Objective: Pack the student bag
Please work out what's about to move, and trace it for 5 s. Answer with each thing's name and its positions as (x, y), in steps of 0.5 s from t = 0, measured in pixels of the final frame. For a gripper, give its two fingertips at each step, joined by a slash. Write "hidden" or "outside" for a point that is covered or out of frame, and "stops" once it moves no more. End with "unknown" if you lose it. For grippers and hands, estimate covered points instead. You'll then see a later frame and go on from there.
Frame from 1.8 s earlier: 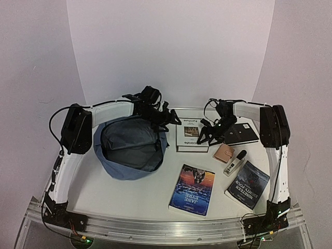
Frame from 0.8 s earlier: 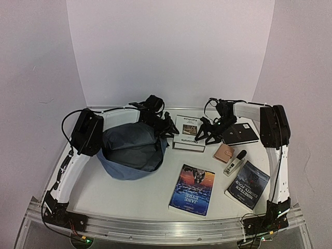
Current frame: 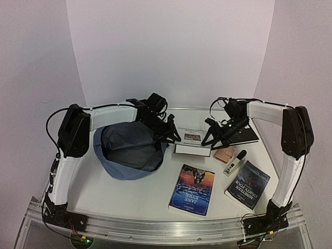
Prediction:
white Decorate Furniture book: (192, 142) (192, 156) (192, 156) (191, 154) (190, 145) (187, 129) (182, 120) (180, 120) (179, 121) (186, 126) (188, 129)
robot's left gripper: (178, 142)/(181, 141) (168, 165)/(178, 160) (170, 163)/(184, 156) (175, 164)/(185, 158) (178, 147)/(181, 146) (173, 136)/(173, 136) (167, 128)/(168, 127) (165, 127)/(167, 126) (154, 128)/(164, 121) (124, 123)/(137, 125) (115, 137)/(125, 146)
robot's right gripper: (201, 142)/(206, 148) (203, 159)/(209, 164) (199, 161)/(206, 165) (198, 161)/(203, 165) (196, 149)/(202, 155) (201, 122)/(205, 131) (197, 119)/(197, 128) (195, 120)/(195, 128) (194, 121)/(194, 127) (201, 127)/(202, 133) (203, 135)/(204, 140)

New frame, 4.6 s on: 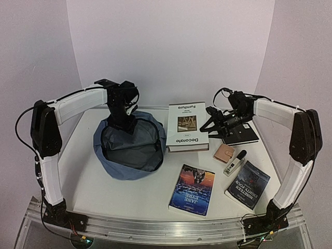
white Decorate Furniture book: (188, 127) (188, 130) (188, 132) (188, 134) (177, 132) (166, 130) (161, 133) (159, 136) (149, 133) (147, 136) (148, 141)
blue backpack: (130, 146) (135, 143) (139, 140) (144, 136) (145, 137) (146, 137) (146, 138) (146, 140) (146, 138) (144, 140) (144, 142)
robot's left gripper: (120, 129)/(132, 133) (116, 140)/(126, 148) (127, 142)/(127, 142) (145, 129)/(145, 129) (145, 127)/(145, 127) (148, 127)/(148, 127) (146, 125)/(146, 125) (150, 123)/(150, 123) (154, 120)/(154, 120) (150, 123)/(150, 123) (135, 125)/(139, 123)
robot's right gripper: (201, 128)/(202, 134) (203, 136)/(204, 141) (203, 138)/(204, 142) (199, 136)/(201, 141) (182, 141)/(185, 147) (176, 131)/(178, 137) (170, 136)/(172, 142) (169, 141)/(172, 146) (155, 140)/(157, 146) (150, 137)/(152, 144) (162, 139)/(168, 149)

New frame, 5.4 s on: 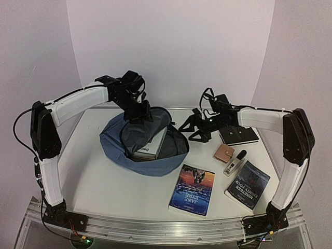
white Decorate Furniture book: (148, 141) (148, 141) (146, 141) (144, 141) (137, 139) (132, 137) (138, 140) (141, 141) stops
robot's left gripper: (144, 123)/(153, 121) (164, 141)/(172, 140) (157, 149)/(168, 148) (158, 149)/(169, 149) (149, 148)/(159, 149) (142, 138)/(153, 140) (143, 139)/(156, 140) (136, 133)/(150, 134) (143, 138)/(147, 139) (151, 137)/(151, 137) (148, 130)/(161, 128)
robot's right gripper: (178, 132)/(186, 141) (181, 150)/(192, 158) (181, 156)/(182, 156) (181, 156)/(181, 156) (179, 156)/(179, 156) (178, 154)/(178, 154) (182, 150)/(182, 150) (187, 142)/(187, 142) (189, 137)/(192, 138) (178, 119)/(185, 125) (164, 133)/(171, 139)

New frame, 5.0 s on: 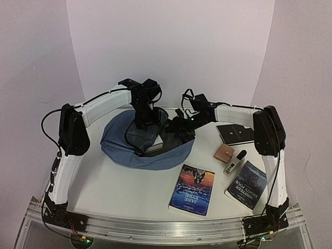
white Decorate Furniture book: (144, 140) (143, 141) (144, 141) (148, 139) (143, 138) (144, 138) (143, 136) (157, 132) (150, 130) (155, 130) (155, 132)
blue backpack: (147, 140) (147, 140) (147, 140) (150, 138) (148, 138) (149, 139) (149, 139) (151, 135) (151, 133) (153, 134) (153, 135)
robot's left gripper: (148, 130)/(160, 128) (147, 139)/(153, 139) (152, 136)/(152, 136) (157, 129)/(157, 129) (156, 129)/(156, 129) (157, 128)/(157, 128) (156, 126)/(156, 126) (154, 120)/(154, 120) (157, 117)/(157, 117) stops
robot's right gripper: (164, 133)/(171, 139) (165, 135)/(171, 140) (163, 137)/(170, 143) (156, 139)/(163, 148) (155, 133)/(158, 142) (152, 137)/(157, 145) (154, 138)/(155, 144) (168, 134)/(170, 141) (157, 134)/(160, 142) (160, 131)/(170, 138) (163, 132)/(172, 137)

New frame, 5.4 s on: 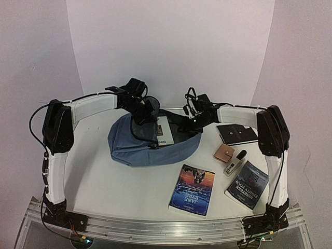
white Decorate Furniture book: (155, 132) (146, 133) (144, 133) (136, 134) hidden hidden hidden hidden hidden hidden hidden
blue backpack: (153, 135) (153, 135) (153, 135) (146, 137) (143, 138) (143, 139) (142, 140) (139, 139) (141, 140) stops
robot's left gripper: (157, 120)/(157, 120) (158, 119)/(158, 119) (158, 119)/(158, 119) (147, 124)/(147, 124) (136, 116)/(147, 111) (163, 127)/(171, 125) (153, 139)/(165, 137) (134, 142)/(145, 140) (138, 130)/(149, 127) (132, 122)/(146, 117) (131, 123)/(143, 120)
robot's right gripper: (174, 134)/(179, 135) (161, 139)/(166, 140) (152, 135)/(158, 138) (170, 113)/(181, 117) (175, 134)/(187, 138) (177, 140)/(181, 142) stops

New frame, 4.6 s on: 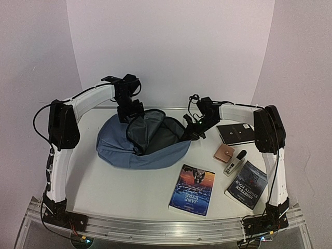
blue backpack: (142, 140) (142, 140) (143, 140) (142, 141) (141, 141) (141, 141) (138, 142) (134, 141) (141, 139) stops
robot's left gripper: (130, 122)/(143, 117) (136, 123)/(142, 121) (117, 123)/(117, 123) (112, 133)/(116, 131) (109, 112)/(121, 107) (157, 120)/(166, 118) (145, 132)/(155, 130) (133, 128)/(143, 124) (120, 129)/(131, 124) (119, 130)/(132, 125) (137, 118)/(153, 113)
robot's right gripper: (179, 141)/(179, 141) (179, 141)/(179, 141) (183, 144)/(183, 144) (181, 143)/(185, 145) (179, 131)/(187, 135) (177, 135)/(183, 138) (176, 142)/(176, 142) (176, 139)/(176, 139) (182, 130)/(182, 130) (182, 129)/(192, 133) (206, 133)/(215, 136)

